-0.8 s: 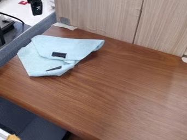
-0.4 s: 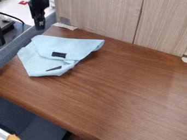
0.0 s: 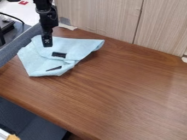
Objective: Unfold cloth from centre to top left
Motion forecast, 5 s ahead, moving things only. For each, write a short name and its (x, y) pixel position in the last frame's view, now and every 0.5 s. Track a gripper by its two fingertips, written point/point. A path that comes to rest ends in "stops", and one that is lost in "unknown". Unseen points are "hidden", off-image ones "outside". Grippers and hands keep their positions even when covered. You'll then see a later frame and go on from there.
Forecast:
light blue cloth: (56, 53) (56, 53) (56, 53) (56, 54) (56, 54) (56, 54) (57, 52) (59, 46) (59, 46) (59, 48) (58, 50)
black robot gripper: (48, 46)/(47, 39) (48, 51)/(50, 44) (50, 57)/(52, 49) (51, 62)/(54, 56) (52, 58)/(53, 57) (52, 57)/(53, 55) (54, 41)/(55, 39) (59, 23)/(59, 21) (62, 23)/(63, 22) (65, 28)/(65, 26) (68, 32)/(68, 30)

